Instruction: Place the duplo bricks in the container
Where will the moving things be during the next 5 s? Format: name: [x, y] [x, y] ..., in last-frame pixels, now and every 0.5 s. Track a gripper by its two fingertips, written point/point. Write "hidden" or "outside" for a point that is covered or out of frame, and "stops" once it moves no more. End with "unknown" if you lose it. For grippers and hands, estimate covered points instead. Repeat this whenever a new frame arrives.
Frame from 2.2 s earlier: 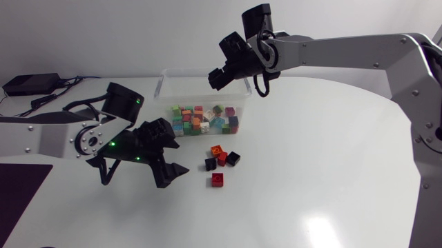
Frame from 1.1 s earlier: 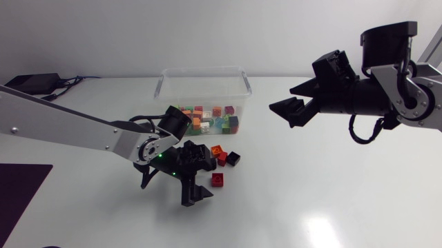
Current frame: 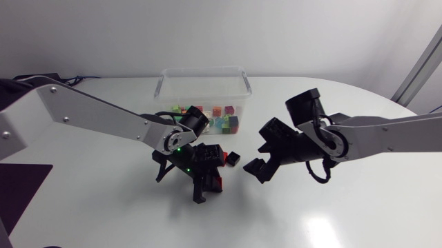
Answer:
red duplo brick: [217, 183] [200, 168] [193, 134] [189, 95] [186, 63] hidden hidden hidden [185, 107] stops
black duplo brick: [233, 158] [233, 158] [237, 153] [243, 146] [249, 137] [257, 120] [248, 99] [239, 77] [230, 58] [225, 77] [229, 111]
robot's left gripper: [220, 185]/[220, 194] [204, 174]/[204, 183] [192, 149]/[194, 159] [189, 101]/[194, 109] [189, 62]/[196, 67] [186, 60]/[194, 63] [173, 68]/[194, 77] [164, 91]/[186, 106] [177, 124]/[194, 144] [186, 146]/[197, 169] [196, 154]/[204, 177]
robot's right gripper: [243, 173]/[259, 155] [230, 172]/[245, 155] [228, 168]/[238, 155] [235, 160]/[239, 153] [245, 145]/[251, 137] [254, 137]/[261, 129] [254, 100]/[262, 91] [233, 77]/[242, 71] [221, 73]/[229, 68] [211, 66]/[218, 62] [212, 83]/[231, 71]

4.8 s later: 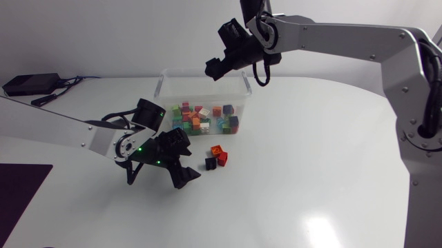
black duplo brick: [211, 164] [211, 164] [209, 165] [208, 165] [196, 156] [187, 134] [187, 99] [185, 84] [182, 102] [179, 116] [179, 116]
red duplo brick: [222, 158] [222, 158] [222, 158] [222, 158] [222, 158] [225, 157] [231, 155] [237, 146] [245, 129] [249, 106] [232, 82]
robot's left gripper: [191, 157]/[200, 180] [204, 155]/[212, 178] [212, 159]/[217, 173] [211, 168]/[212, 174] [199, 165]/[201, 170] [187, 143]/[189, 149] [187, 99]/[191, 104] [190, 74]/[194, 77] [178, 66]/[193, 72] [159, 66]/[183, 76] [157, 89]/[180, 103]
robot's right gripper: [205, 77]/[222, 67] [226, 99]/[246, 84] [245, 152]/[261, 132] [233, 172]/[245, 152] [221, 177]/[232, 157] [218, 169]/[228, 153] [224, 167]/[228, 159] [234, 161]/[238, 153] [242, 150]/[247, 141] [240, 117]/[246, 109] [224, 90]/[231, 84]

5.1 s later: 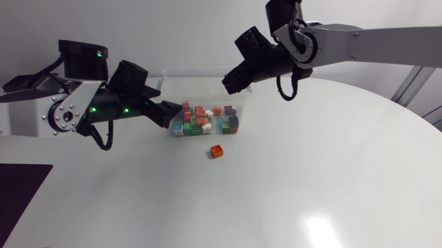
red duplo brick: [229, 79] hidden [218, 110] [214, 112] stops
orange duplo brick: [217, 151] [217, 151] [219, 152] [221, 153] [222, 153] [220, 149] [212, 116] [190, 76] [186, 67] [188, 104] [186, 112]
robot's left gripper: [162, 97]/[185, 112] [190, 136]/[205, 155] [205, 136]/[218, 154] [211, 143]/[222, 161] [219, 149]/[227, 164] [219, 157]/[222, 161] [212, 116]/[216, 121] [186, 72]/[191, 75] [185, 72]/[190, 74] [178, 81]/[195, 87] [146, 42]/[176, 53]
robot's right gripper: [222, 86]/[229, 81] [213, 76]/[223, 70] [221, 84]/[241, 73] [257, 103]/[277, 90] [283, 114]/[306, 100] [319, 117]/[349, 102] [337, 127]/[373, 114] [342, 139]/[381, 128] [350, 146]/[393, 136] [352, 155]/[395, 145] [355, 158]/[399, 149]

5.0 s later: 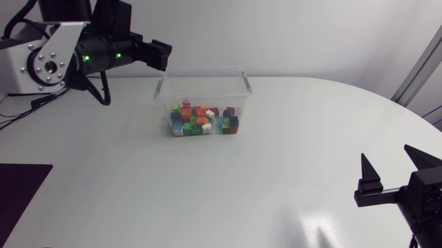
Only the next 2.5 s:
robot's left gripper: [145, 42]/[175, 54] [120, 70]/[154, 85] [98, 93]/[134, 109] [81, 114]/[120, 129] [64, 132]/[104, 142] [58, 152]/[95, 155]
robot's right gripper: [354, 158]/[399, 150] [357, 158]/[402, 150] [353, 157]/[398, 149] [353, 157]/[398, 149] [351, 156]/[394, 150] [348, 154]/[387, 152]

